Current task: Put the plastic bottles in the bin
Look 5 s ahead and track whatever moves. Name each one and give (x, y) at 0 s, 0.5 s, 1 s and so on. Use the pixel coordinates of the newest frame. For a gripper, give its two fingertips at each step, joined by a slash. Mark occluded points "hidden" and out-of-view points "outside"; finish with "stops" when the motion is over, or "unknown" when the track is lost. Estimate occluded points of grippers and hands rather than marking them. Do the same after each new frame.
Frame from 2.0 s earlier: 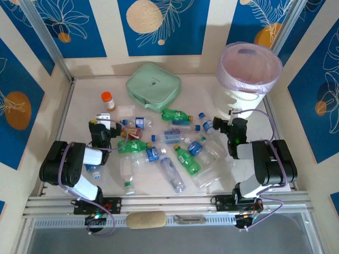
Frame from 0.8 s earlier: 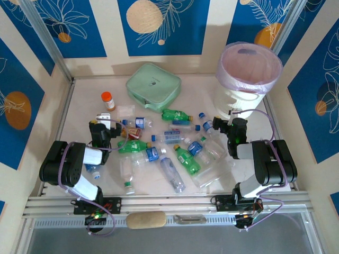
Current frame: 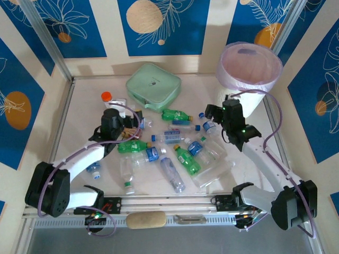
large clear plastic bottle: (212, 174) (212, 174) (212, 174) (213, 173) (217, 167) (214, 126) (229, 90) (246, 52) hidden hidden hidden
robot's left gripper: (120, 106)/(139, 107) (142, 114)/(158, 117) (142, 114)/(158, 116) (142, 114)/(158, 115) (140, 112)/(156, 113) (124, 112)/(140, 108) (106, 119)/(121, 111) (103, 120)/(119, 112) (101, 124)/(117, 116) stops
robot's right gripper: (218, 105)/(236, 112) (221, 146)/(235, 156) (215, 165)/(225, 178) (213, 165)/(220, 176) (216, 157)/(222, 165) (211, 112)/(220, 118) (218, 56)/(228, 60) (247, 41)/(257, 45) (244, 61)/(253, 65) (240, 57)/(258, 65) (214, 54)/(236, 59)

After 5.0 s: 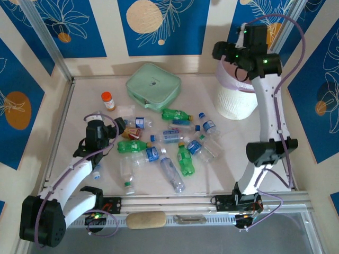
clear bottle with green neck band: (127, 174) (127, 174) (127, 174) (127, 174) (127, 174) (124, 173) (126, 156) (141, 138) (152, 127) (156, 124) (158, 122)
robot's left gripper: (103, 124)/(119, 117) (106, 121)/(123, 115) (117, 139)/(135, 136) (118, 165)/(136, 163) (122, 172)/(140, 173) (126, 170)/(136, 170) (120, 158)/(130, 157) (137, 131)/(147, 131) (152, 124)/(161, 125) (156, 118)/(164, 119) (158, 119)/(165, 120)
robot's right gripper: (224, 49)/(246, 55) (178, 93)/(198, 93) (167, 106)/(185, 108) (168, 108)/(186, 111) (168, 109)/(186, 112) (169, 108)/(188, 112) (167, 108)/(184, 112) (158, 106)/(173, 110) (156, 105)/(168, 108) (155, 107)/(165, 109) (155, 109)/(163, 111)

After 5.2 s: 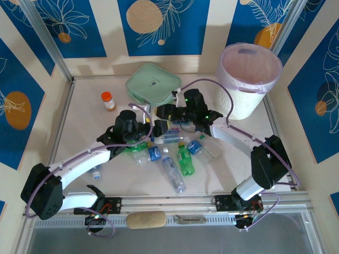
clear bottle with green neck band: (159, 121) (182, 104) (218, 75) (249, 54) (250, 59) (241, 66) hidden hidden hidden hidden hidden
robot's left gripper: (155, 117)/(168, 119) (141, 120)/(156, 118) (141, 122)/(155, 118) (142, 121)/(156, 118) (136, 120)/(151, 118) (135, 121)/(150, 119) (134, 121)/(150, 119) (126, 125)/(143, 121) (103, 136)/(121, 128) (82, 152)/(99, 139) (86, 166)/(101, 152)
robot's right gripper: (159, 107)/(167, 109) (183, 98)/(192, 101) (222, 58)/(232, 62) (266, 35)/(278, 41) (253, 50)/(264, 55) (244, 56)/(255, 62) (242, 49)/(258, 56) (213, 63)/(230, 68) (181, 101)/(197, 104) (175, 107)/(193, 110) (175, 108)/(192, 112)

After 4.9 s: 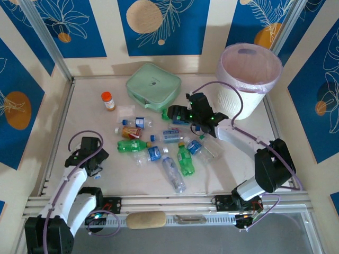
blue-label bottle with white cap: (92, 162) (96, 160) (96, 158) (114, 136) (135, 118) (153, 120) (161, 119) (176, 107) (191, 96) (208, 80) (236, 51)
robot's left gripper: (85, 166)/(100, 151) (94, 164)/(105, 154) (95, 161)/(104, 154) (102, 133)/(111, 128) (138, 120)/(146, 121) (154, 122)/(162, 124) (159, 123)/(166, 125) (157, 121)/(168, 125) (129, 122)/(145, 119) (126, 129)/(142, 123) (127, 129)/(142, 123)
robot's right gripper: (175, 108)/(192, 111) (175, 108)/(192, 112) (175, 108)/(192, 112) (171, 105)/(187, 110) (164, 99)/(177, 104) (160, 98)/(171, 103) (157, 102)/(165, 105) (159, 103)/(165, 106) (182, 101)/(190, 104) (219, 50)/(230, 54) (254, 26)/(266, 31)

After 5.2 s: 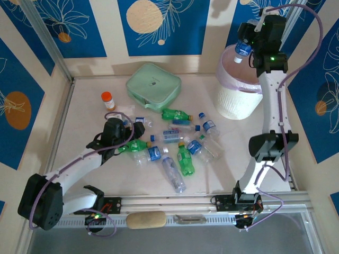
blue-label bottle with blue cap: (209, 126) (209, 126) (209, 126) (209, 126) (209, 126) (209, 126) (209, 126) (209, 126) (207, 123) (203, 109) (210, 86)
robot's left gripper: (126, 128)/(142, 122) (124, 127)/(139, 121) (122, 128)/(138, 122) (121, 128)/(138, 123) (133, 123)/(148, 120) (143, 122)/(157, 121) (145, 123)/(159, 122) (145, 123)/(159, 122) (144, 123)/(159, 121) (137, 121)/(152, 119) (124, 126)/(138, 120)
robot's right gripper: (254, 26)/(266, 30) (240, 48)/(253, 52) (234, 46)/(254, 52) (203, 66)/(225, 66) (189, 108)/(209, 107) (207, 117)/(224, 118) (209, 124)/(224, 124) (209, 128)/(222, 126) (209, 126)/(219, 124) (205, 112)/(214, 110) (203, 89)/(211, 89)

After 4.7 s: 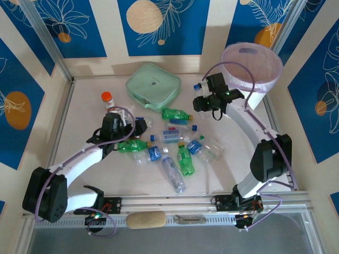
blue-label bottle with blue cap: (201, 102) (215, 76) (248, 55) (247, 55) (241, 63) hidden hidden hidden hidden hidden hidden
robot's left gripper: (131, 124)/(145, 120) (124, 125)/(138, 119) (124, 126)/(138, 120) (123, 125)/(137, 120) (123, 126)/(137, 121) (127, 127)/(141, 122) (140, 119)/(154, 117) (150, 120)/(163, 119) (148, 119)/(162, 118) stops
robot's right gripper: (202, 103)/(211, 102) (214, 76)/(223, 77) (251, 49)/(260, 53) (248, 54)/(255, 60) (245, 54)/(258, 65) (242, 49)/(257, 58) (202, 99)/(219, 98) (200, 131)/(218, 126) (208, 142)/(225, 139) (210, 143)/(226, 140) (209, 144)/(224, 141)

